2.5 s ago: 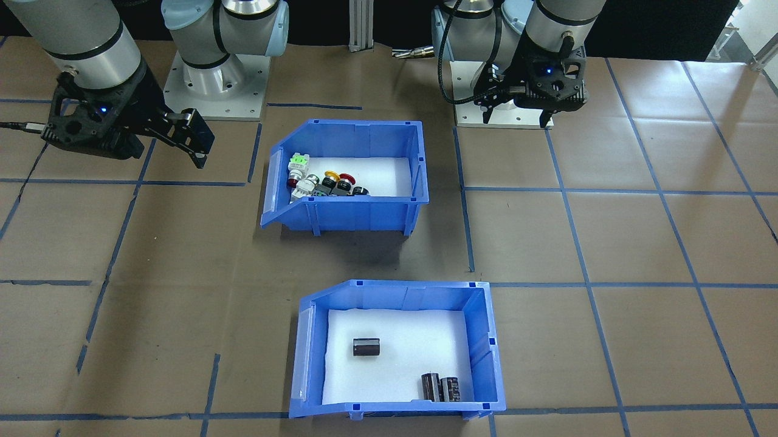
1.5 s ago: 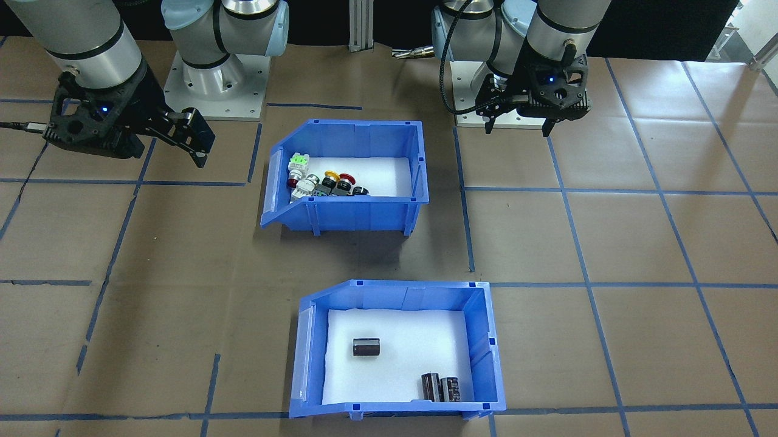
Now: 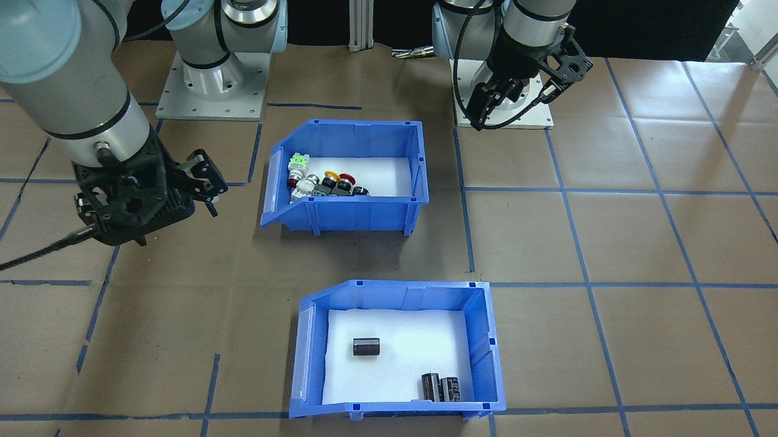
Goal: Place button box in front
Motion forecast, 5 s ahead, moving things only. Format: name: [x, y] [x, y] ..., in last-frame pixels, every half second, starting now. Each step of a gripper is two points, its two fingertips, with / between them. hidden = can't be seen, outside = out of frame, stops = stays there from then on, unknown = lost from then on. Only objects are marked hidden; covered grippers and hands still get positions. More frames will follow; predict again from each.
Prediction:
blue bin with push buttons: [348, 177] [348, 177] [348, 177] [348, 177] [348, 177] [348, 177] [348, 177] [348, 177] [346, 176] [379, 188] [439, 211]
blue bin with black capacitors: [396, 348] [396, 348] [396, 348] [396, 348] [396, 348] [396, 348] [377, 352] [338, 361] [213, 361] [124, 329] [86, 275]
left gripper: [142, 244]/[215, 215] [217, 291]/[262, 254] [314, 308]/[334, 276] [390, 320]/[393, 291] [424, 324]/[424, 297] [423, 319]/[423, 304] [403, 318]/[403, 311] [364, 324]/[364, 317] [231, 325]/[234, 318] [123, 290]/[127, 283] [59, 228]/[63, 222]
right gripper: [477, 129]/[536, 110] [432, 115]/[469, 93] [410, 111]/[431, 88] [388, 114]/[397, 91] [370, 127]/[375, 105] [367, 137]/[371, 119] [366, 143]/[369, 129] [366, 144]/[368, 136] [364, 143]/[365, 136] [394, 153]/[395, 146] [449, 172]/[450, 166]

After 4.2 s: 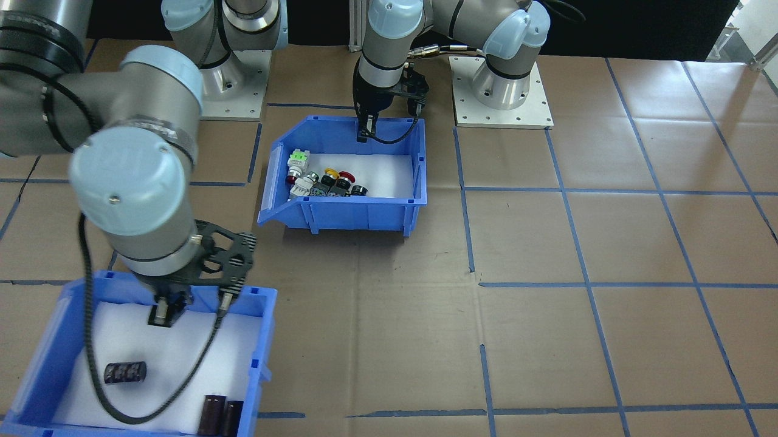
blue bin with push buttons: [345, 175] [405, 198] [465, 221] [426, 273] [384, 326] [348, 362] [329, 365] [331, 360] stops
blue bin with black capacitors: [146, 361] [108, 306] [69, 252] [72, 239] [76, 228] [79, 221] [78, 221] [78, 221] [78, 221] [117, 212] [163, 201]
left gripper: [159, 325]/[164, 318] [95, 263]/[100, 257] [31, 201]/[35, 196] [52, 189]/[55, 184] [75, 179]/[78, 173] [90, 172]/[92, 166] [89, 172]/[91, 166] [89, 172]/[91, 166] [89, 172]/[91, 166] [129, 165]/[131, 159] [175, 157]/[177, 152]
right gripper: [362, 142]/[363, 135] [417, 161]/[418, 154] [472, 180]/[473, 174] [441, 234]/[443, 227] [407, 289]/[410, 282] [378, 326]/[380, 318] [359, 329]/[362, 319] [354, 327]/[361, 312] [350, 326]/[360, 306] [388, 291]/[415, 273] [434, 251]/[480, 237]

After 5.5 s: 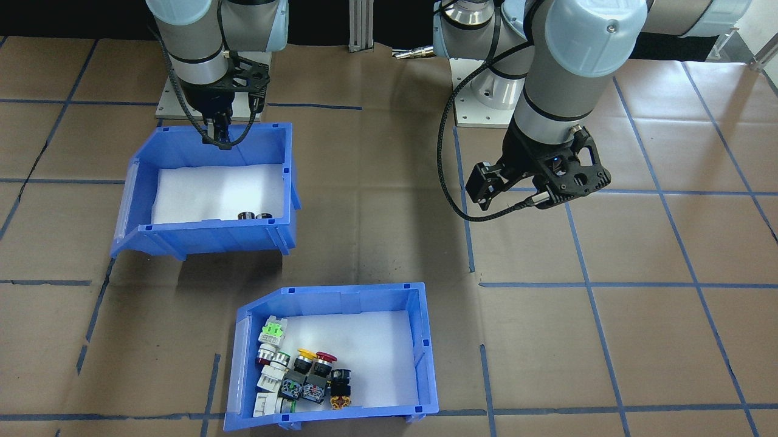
blue bin with black capacitors: [210, 191] [251, 185] [276, 186] [300, 188] [320, 189] stops
left gripper: [224, 148]/[225, 143] [266, 144]/[267, 139] [289, 147]/[290, 142] [313, 150]/[314, 145] [325, 153]/[328, 145] [295, 152]/[308, 136] [265, 152]/[289, 126] [216, 154]/[258, 126] [140, 161]/[208, 146] [136, 168]/[204, 167] [132, 174]/[199, 186]
right gripper: [481, 209]/[547, 199] [490, 176]/[554, 177] [491, 169]/[554, 172] [493, 162]/[554, 167] [494, 157]/[554, 164] [494, 159]/[555, 166] [494, 160]/[555, 168] [494, 161]/[555, 168] [491, 159]/[552, 165] stops

